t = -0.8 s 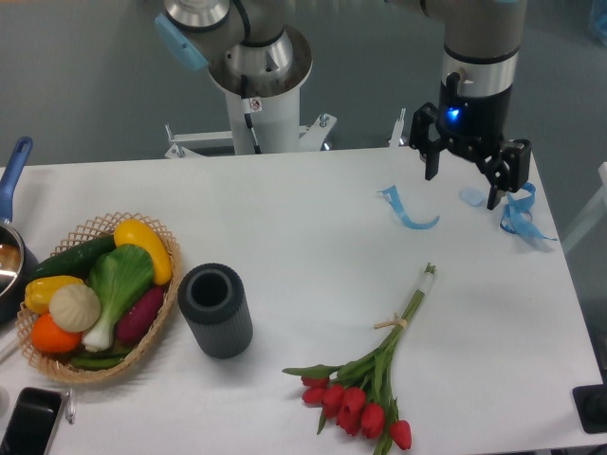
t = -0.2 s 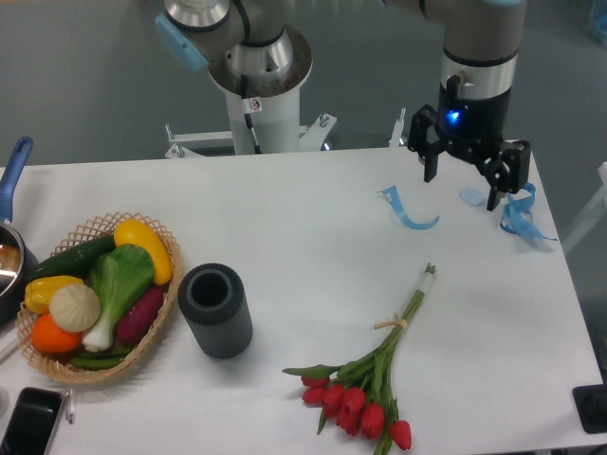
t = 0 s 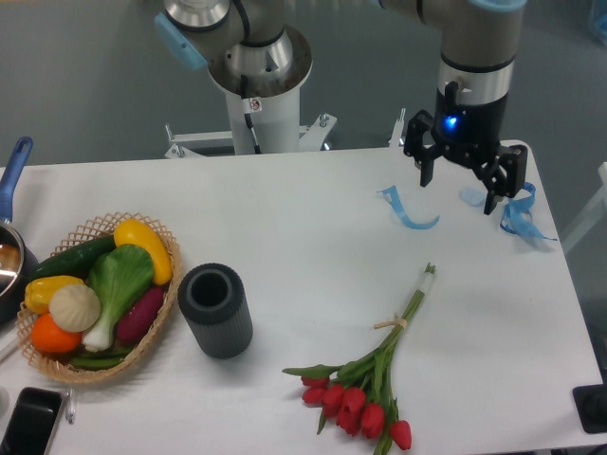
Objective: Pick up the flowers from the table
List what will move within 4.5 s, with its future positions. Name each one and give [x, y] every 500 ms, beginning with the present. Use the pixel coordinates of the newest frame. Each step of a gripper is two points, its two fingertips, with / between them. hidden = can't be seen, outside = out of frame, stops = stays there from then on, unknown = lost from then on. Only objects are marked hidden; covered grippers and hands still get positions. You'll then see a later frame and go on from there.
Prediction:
gripper: [487, 208]/[429, 183] [467, 245]/[407, 230] [431, 282]/[375, 267] [408, 314]/[355, 297] [396, 355]/[345, 335] [405, 366]/[355, 346] [405, 369]/[357, 348] [404, 373]/[357, 352] [391, 371]/[369, 361] [396, 372]/[383, 367]

